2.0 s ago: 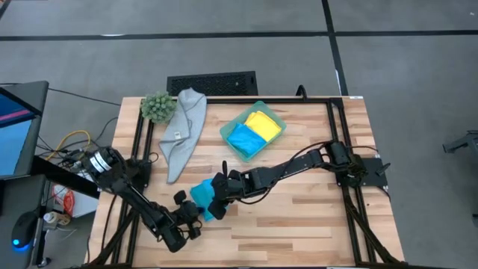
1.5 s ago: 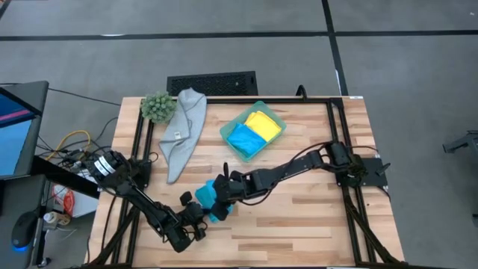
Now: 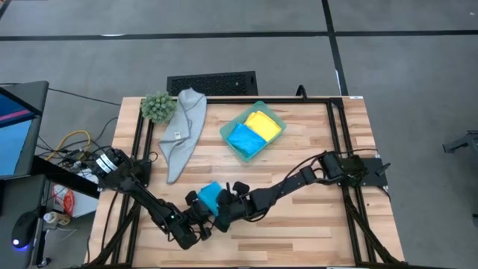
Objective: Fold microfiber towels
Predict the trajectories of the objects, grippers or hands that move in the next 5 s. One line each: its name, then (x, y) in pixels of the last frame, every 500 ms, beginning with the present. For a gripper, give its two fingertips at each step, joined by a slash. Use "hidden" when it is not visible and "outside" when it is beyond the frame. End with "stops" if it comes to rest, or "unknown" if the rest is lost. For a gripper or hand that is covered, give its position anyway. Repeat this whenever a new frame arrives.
blue microfiber towel: (214, 200) (214, 200) (214, 202) (214, 203) (214, 203) (215, 203) (217, 202) (226, 168) (237, 132) (250, 116) (258, 118)
robot's left gripper: (217, 210)/(217, 210) (208, 212)/(208, 212) (209, 203)/(209, 203) (212, 198)/(212, 198) (206, 209)/(206, 209) (204, 212)/(204, 212) (207, 208)/(207, 208) (206, 212)/(206, 212) (205, 214)/(205, 214) (205, 213)/(205, 213) (207, 208)/(207, 208)
robot's right gripper: (218, 208)/(221, 203) (218, 207)/(221, 201) (218, 214)/(221, 208) (218, 217)/(220, 211) (228, 195)/(234, 185) (220, 207)/(226, 195) (224, 203)/(224, 201) (225, 181)/(225, 180) (245, 123)/(245, 122) (254, 118)/(254, 117) (267, 116)/(267, 115)

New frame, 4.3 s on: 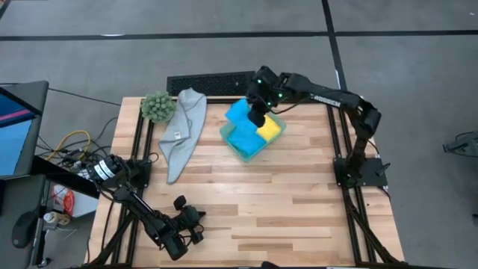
blue microfiber towel: (244, 117) (260, 115) (256, 123) (260, 123) (263, 120) stops
robot's left gripper: (206, 213)/(206, 213) (206, 210)/(206, 210) (207, 207)/(207, 207) (207, 207)/(207, 207) (207, 206)/(207, 206) (207, 206)/(207, 206) (206, 206)/(206, 206) (207, 206)/(207, 206) (207, 206)/(207, 206) (207, 206)/(207, 206) (208, 202)/(208, 202)
robot's right gripper: (249, 116)/(249, 115) (264, 114)/(265, 114) (261, 120)/(261, 120) (263, 123)/(264, 122) (269, 120)/(271, 117) (269, 118)/(272, 111) (277, 118)/(277, 117) (273, 128)/(274, 127) (273, 125)/(274, 124) (270, 136)/(271, 135) (270, 127)/(270, 126)

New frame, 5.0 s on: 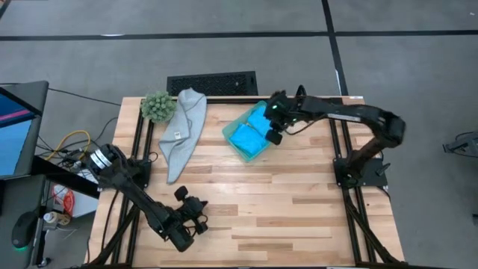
gray microfiber towel: (183, 132) (183, 132) (183, 132) (183, 132) (183, 132) (183, 136) (185, 157) (185, 166) (183, 168) stops
robot's left gripper: (208, 202)/(208, 202) (188, 157)/(193, 162) (175, 171)/(182, 176) (161, 180)/(170, 182) (169, 179)/(177, 180) (179, 183)/(179, 183) (190, 214)/(190, 214) (159, 234)/(159, 234) stops
robot's right gripper: (270, 127)/(270, 126) (289, 130)/(289, 129) (296, 145)/(297, 144) (295, 150)/(295, 149) (294, 151)/(294, 150) (286, 149)/(286, 149) (237, 164)/(238, 162) (201, 180)/(200, 174) (188, 165)/(189, 157) (190, 170)/(192, 162) (192, 168)/(192, 168)

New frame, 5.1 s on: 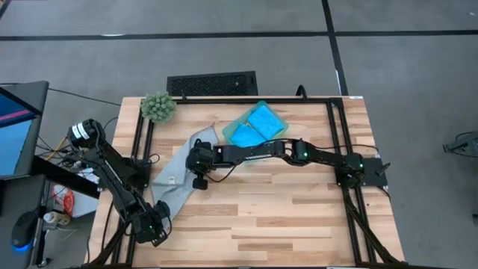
gray microfiber towel: (183, 172) (190, 177) (216, 187) (222, 182) (222, 172) (222, 173) (223, 177) stops
robot's left gripper: (161, 231)/(161, 231) (161, 234)/(161, 234) (170, 216)/(170, 216) (177, 177)/(177, 177) (183, 156)/(183, 156) (184, 141)/(184, 141) (187, 156)/(187, 156) (185, 158)/(185, 158) stops
robot's right gripper: (191, 170)/(192, 170) (203, 167)/(203, 167) (233, 165)/(233, 165) (251, 174)/(251, 174) (240, 160)/(241, 160) (248, 177)/(248, 177) (251, 220)/(253, 214) (233, 216)/(232, 205) (232, 207)/(230, 198) stops

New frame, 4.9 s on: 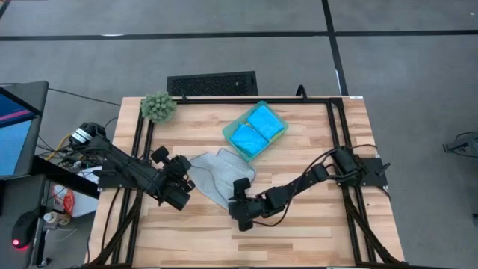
gray microfiber towel: (223, 179) (223, 179) (232, 182) (240, 186) (244, 191) (242, 146) (247, 155) (237, 196) stops
robot's left gripper: (184, 161)/(184, 161) (184, 161)/(184, 161) (185, 167)/(185, 167) (191, 179)/(191, 179) (184, 163)/(185, 163) (188, 117)/(189, 117) (191, 147)/(191, 147) (182, 202)/(182, 202) (190, 185)/(190, 185) (193, 182)/(193, 182) (196, 180)/(196, 180)
robot's right gripper: (231, 207)/(229, 198) (230, 203)/(229, 199) (233, 195)/(233, 195) (282, 172)/(282, 172) (301, 167)/(301, 167) (299, 130)/(299, 130) (296, 162)/(296, 162) (283, 216)/(283, 216) (283, 197)/(283, 197) (281, 186)/(281, 186) (281, 188)/(282, 187)

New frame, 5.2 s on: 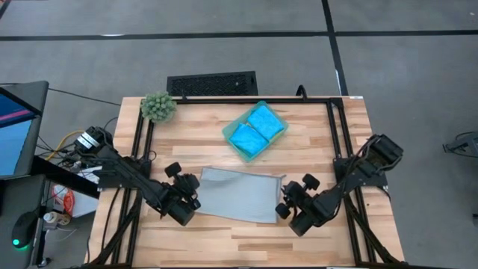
robot's left gripper: (195, 179)/(196, 181) (199, 178)/(202, 188) (198, 198)/(198, 207) (197, 202)/(197, 211) (197, 201)/(197, 211) (201, 209)/(201, 219) (200, 207)/(199, 216) (199, 204)/(199, 209) (198, 204)/(198, 204) (194, 195)/(194, 195) (200, 170)/(200, 170)
robot's right gripper: (281, 188)/(284, 185) (278, 193)/(282, 187) (272, 216)/(273, 209) (271, 224)/(272, 214) (272, 225)/(272, 223) (272, 226)/(272, 224) (272, 225)/(272, 224) (272, 225)/(272, 223) (269, 226)/(270, 226) (274, 211)/(274, 210) (284, 186)/(284, 186)

